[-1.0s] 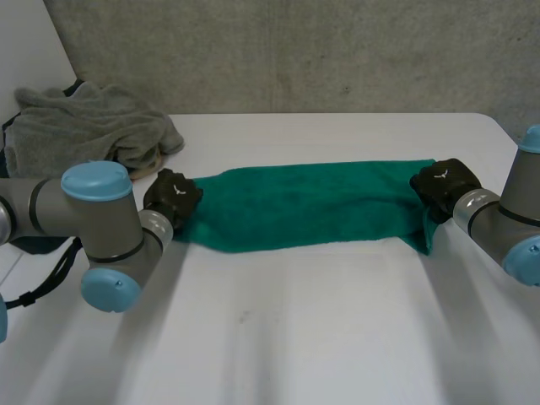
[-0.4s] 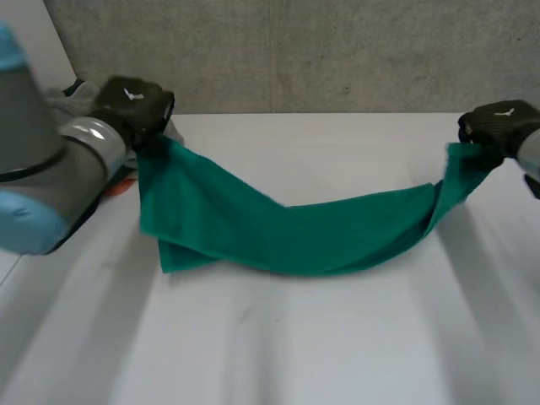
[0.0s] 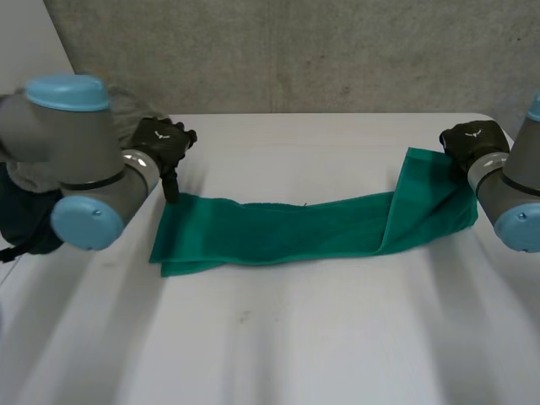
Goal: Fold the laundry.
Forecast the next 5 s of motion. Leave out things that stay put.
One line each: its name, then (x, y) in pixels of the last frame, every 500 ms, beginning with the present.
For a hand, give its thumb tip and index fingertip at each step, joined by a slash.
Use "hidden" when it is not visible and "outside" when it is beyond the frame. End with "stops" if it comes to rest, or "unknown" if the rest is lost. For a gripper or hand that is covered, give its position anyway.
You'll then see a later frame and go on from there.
green towel: (316, 224) (316, 226) (314, 209) (322, 52) (314, 167) (308, 208) (312, 178) (354, 56) (334, 128) (310, 211) (310, 203)
left black-gloved robot hand: (173, 200)/(193, 139) (184, 259)/(205, 224) (164, 177)/(177, 154) (135, 13)/(148, 2) (169, 162)/(185, 140) (170, 213)/(186, 187) (152, 202)/(168, 175) outside (178, 231)/(196, 202) (173, 235)/(191, 203) (157, 218)/(175, 184)
right black-gloved robot hand: (457, 175)/(447, 156) (449, 194)/(436, 173) (477, 195)/(459, 176) (510, 20)/(498, 8) (461, 155)/(450, 142) (452, 196)/(442, 183) (465, 179)/(456, 165) outside (444, 207)/(435, 193) (446, 205)/(437, 192) (465, 187)/(454, 174)

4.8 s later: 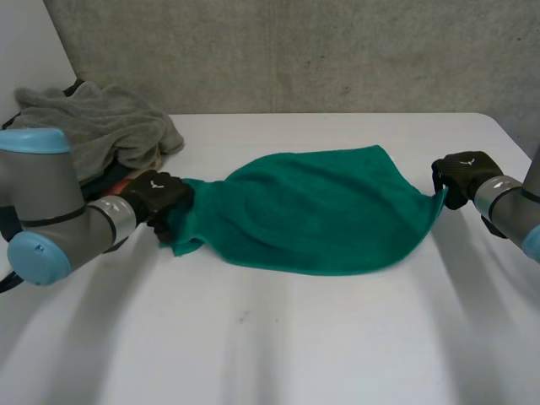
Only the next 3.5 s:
green towel: (312, 212) (306, 189) (300, 167) (299, 172) (298, 177) (297, 193) (296, 223) (295, 240)
left black-gloved robot hand: (167, 240)/(186, 204) (141, 186)/(158, 154) (115, 133)/(129, 103) (127, 165)/(141, 138) (139, 198)/(153, 172) (138, 229)/(156, 204) (118, 259)/(146, 232) (106, 277)/(140, 249)
right black-gloved robot hand: (449, 202)/(439, 190) (489, 165)/(477, 150) (528, 127)/(516, 110) (501, 152)/(490, 136) (474, 177)/(464, 162) (467, 202)/(457, 188) (490, 227)/(476, 215) (504, 241)/(488, 230)

